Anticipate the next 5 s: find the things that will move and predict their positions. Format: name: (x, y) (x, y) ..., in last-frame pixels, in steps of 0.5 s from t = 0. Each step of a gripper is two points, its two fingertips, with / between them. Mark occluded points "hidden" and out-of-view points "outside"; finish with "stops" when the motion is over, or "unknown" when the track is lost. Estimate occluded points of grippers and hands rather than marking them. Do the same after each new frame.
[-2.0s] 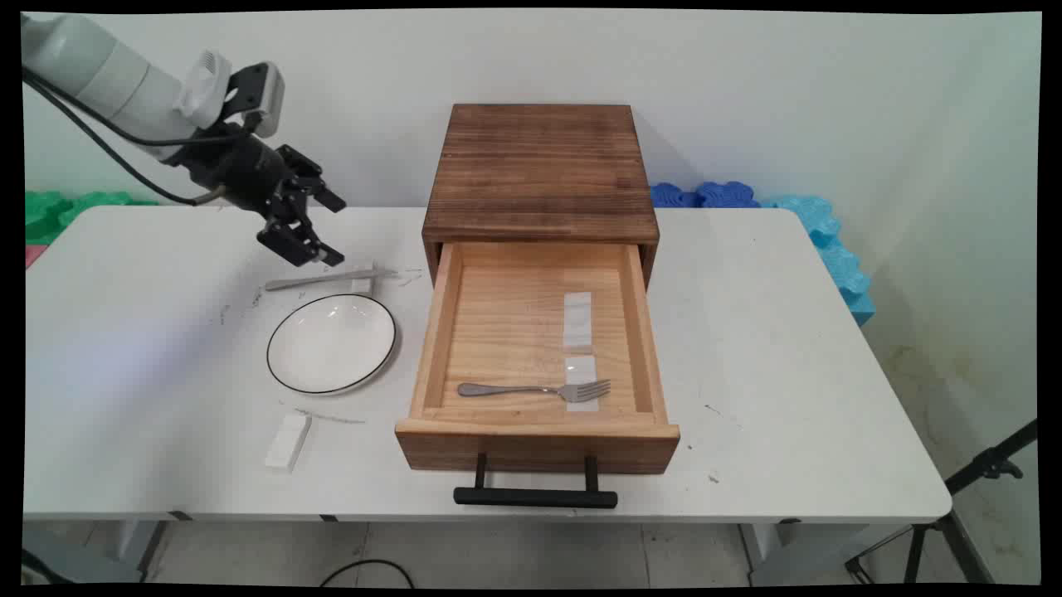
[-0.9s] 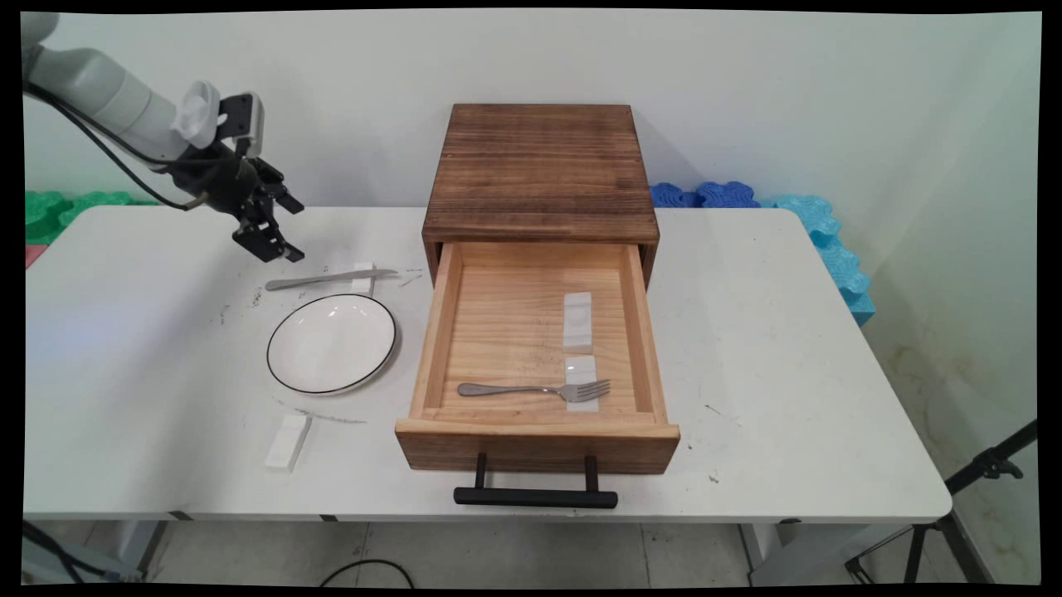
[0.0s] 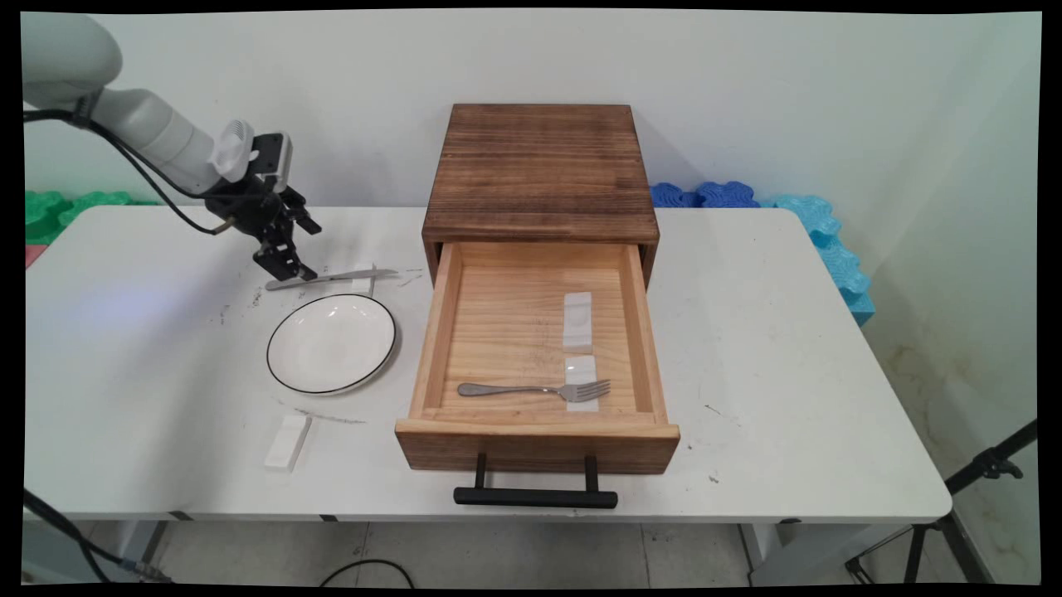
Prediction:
silver table knife: (332, 279) (332, 279) (332, 279) (332, 277) (332, 276) (332, 277) (328, 272) (312, 262) (292, 256) (278, 250) (290, 247)
black robot gripper: (314, 275)/(319, 231) (318, 280)/(323, 235) (322, 285)/(327, 240) (326, 282)/(329, 254) (329, 279)/(331, 268) (332, 280)/(333, 273) (328, 275)/(330, 269) (311, 265)/(314, 258) (291, 260)/(294, 253) (276, 255)/(279, 247) (288, 252)/(291, 243)

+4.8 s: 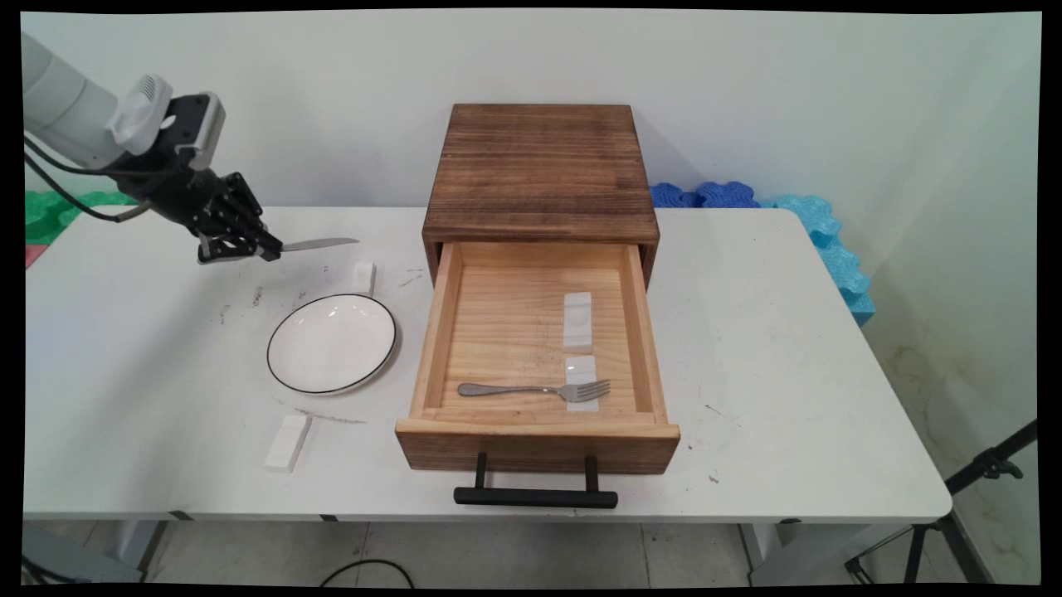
silver table knife: (279, 249) (306, 243) (355, 235) (417, 231) (472, 233) (513, 241) (535, 254) (541, 267) (541, 281) (541, 294) (540, 303)
black robot gripper: (277, 254)/(280, 245) (303, 250)/(307, 240) (351, 243)/(355, 233) (412, 239)/(416, 229) (467, 241)/(470, 231) (508, 249)/(510, 239) (530, 260)/(531, 250) (536, 274)/(538, 264) (537, 287)/(539, 277) (538, 301)/(539, 291) (537, 308)/(538, 298)

